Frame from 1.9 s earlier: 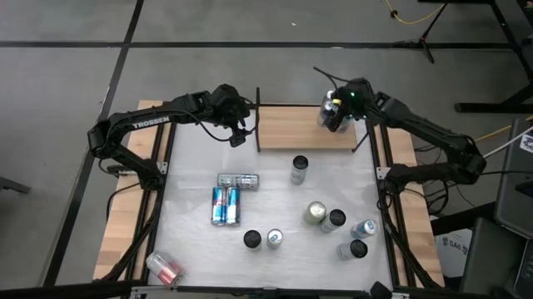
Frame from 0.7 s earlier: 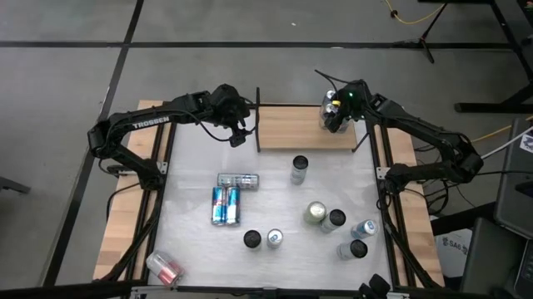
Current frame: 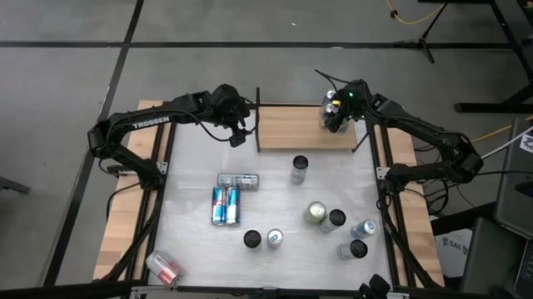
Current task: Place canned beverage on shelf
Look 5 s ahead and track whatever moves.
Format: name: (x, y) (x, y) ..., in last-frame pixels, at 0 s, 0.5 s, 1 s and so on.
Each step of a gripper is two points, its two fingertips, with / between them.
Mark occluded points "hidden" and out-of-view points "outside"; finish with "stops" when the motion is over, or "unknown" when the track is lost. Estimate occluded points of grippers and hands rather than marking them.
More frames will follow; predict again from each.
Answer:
robot's left gripper: (247, 117)/(251, 133) (247, 117)/(251, 133) (247, 117)/(251, 133) (247, 117)/(251, 133) (247, 117)/(251, 133) (247, 117)/(251, 133) (248, 125)/(252, 141) (231, 152)/(238, 167) (214, 176)/(228, 186) (208, 195)/(225, 202) (208, 198)/(224, 206)
robot's right gripper: (325, 114)/(333, 106) (324, 116)/(334, 105) (324, 115)/(334, 104) (324, 105)/(334, 94) (316, 117)/(320, 104) (311, 143)/(307, 128) (302, 155)/(301, 138) (299, 161)/(300, 144) stops

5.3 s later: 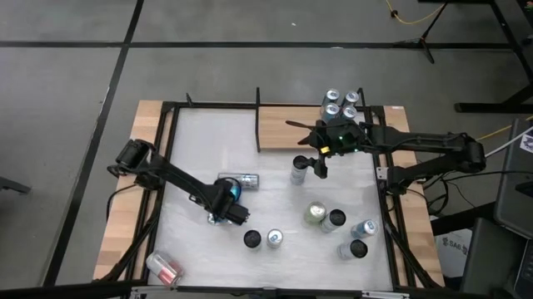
blue and silver drink can: (217, 205) (216, 205) (226, 185) (244, 152) (266, 126) (288, 113) (292, 119) stops
blue and silver drink can: (233, 204) (233, 204) (232, 204) (231, 204) (227, 205) (221, 205) (212, 206) (202, 206) (189, 206) (176, 206) (165, 207)
robot's left gripper: (208, 199)/(224, 206) (208, 201)/(221, 207) (207, 197)/(217, 202) (231, 161)/(240, 167) (273, 116)/(281, 125) (290, 107)/(298, 115) (294, 112)/(301, 122) stops
robot's right gripper: (297, 162)/(298, 145) (297, 161)/(298, 144) (299, 149)/(302, 131) (308, 132)/(314, 114) (316, 122)/(323, 107) (315, 109)/(323, 95) (300, 110)/(306, 96) (295, 114)/(299, 100) (294, 121)/(298, 107) (292, 115)/(297, 101) (293, 119)/(298, 105)

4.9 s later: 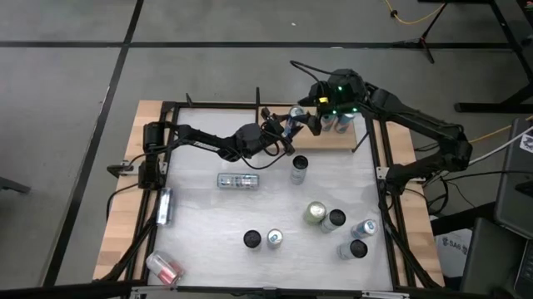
blue and silver drink can: (292, 122) (293, 122) (294, 122) (296, 122) (308, 107) (312, 100) (309, 106) (304, 114) (304, 121) stops
robot's right gripper: (293, 118)/(298, 104) (291, 121)/(296, 107) (289, 122)/(293, 111) (291, 123)/(294, 113) (303, 108)/(306, 97) (309, 102)/(309, 92) (305, 108)/(305, 98) (300, 118)/(299, 108) (301, 125)/(300, 115) stops

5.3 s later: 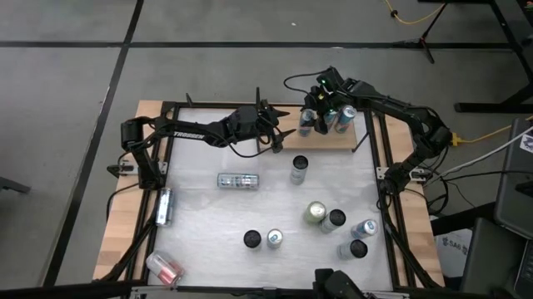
robot's left gripper: (290, 114)/(295, 129) (290, 114)/(296, 128) (293, 103)/(297, 113) (300, 100)/(301, 102) (303, 104)/(303, 104) (303, 112)/(303, 112) (303, 117)/(303, 117) (303, 121)/(303, 121) (301, 121)/(301, 121) (294, 121)/(294, 121) (284, 118)/(284, 118)
robot's right gripper: (302, 126)/(301, 112) (304, 119)/(303, 105) (313, 140)/(311, 125) (310, 145)/(313, 131) (308, 145)/(311, 131) (307, 142)/(311, 127) (310, 139)/(314, 124) (311, 136)/(316, 122) (311, 137)/(316, 123) (308, 125)/(313, 109) (303, 122)/(307, 106)

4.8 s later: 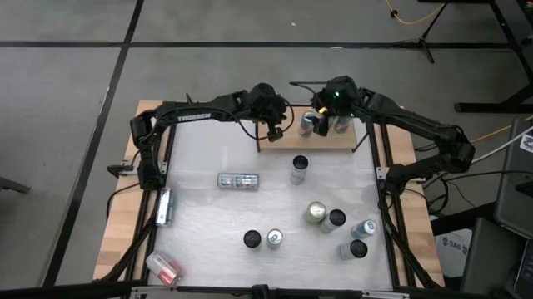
blue and silver drink can: (307, 124) (307, 124) (308, 123) (308, 122) (308, 123) (308, 123) (308, 123) (308, 123) (309, 113) (311, 99) (311, 99)
robot's left gripper: (286, 118)/(286, 118) (283, 119)/(283, 119) (283, 121)/(283, 121) (284, 122)/(284, 122) (284, 122)/(284, 122) (284, 122)/(284, 122) (284, 122)/(284, 122) (278, 117)/(278, 117) (264, 114)/(264, 114) (254, 117)/(254, 117) (254, 116)/(254, 116)
robot's right gripper: (305, 118)/(310, 102) (303, 122)/(307, 107) (304, 120)/(308, 106) (305, 123)/(309, 108) (305, 123)/(309, 109) (303, 126)/(306, 113) (303, 126)/(307, 112) (304, 123)/(306, 114) (300, 114)/(303, 105) (306, 96)/(311, 86) (304, 101)/(308, 92)

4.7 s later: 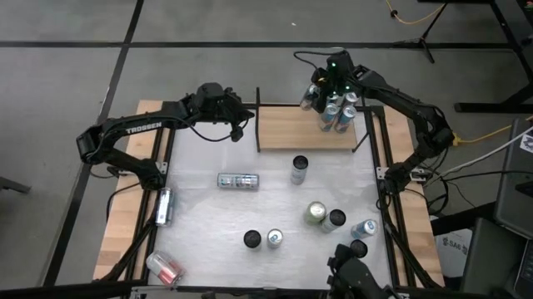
robot's left gripper: (254, 116)/(254, 116) (254, 116)/(254, 116) (254, 116)/(254, 116) (254, 116)/(254, 116) (254, 116)/(254, 116) (254, 116)/(254, 116) (250, 115)/(250, 115) (224, 135)/(224, 135) (193, 165)/(198, 169) (176, 176)/(189, 181) (161, 194)/(177, 197)
robot's right gripper: (306, 97)/(310, 88) (306, 103)/(310, 94) (307, 105)/(311, 96) (307, 106)/(311, 96) (307, 107)/(312, 95) (307, 104)/(312, 92) (304, 95)/(310, 83) (297, 104)/(301, 91) (286, 122)/(285, 107) stops

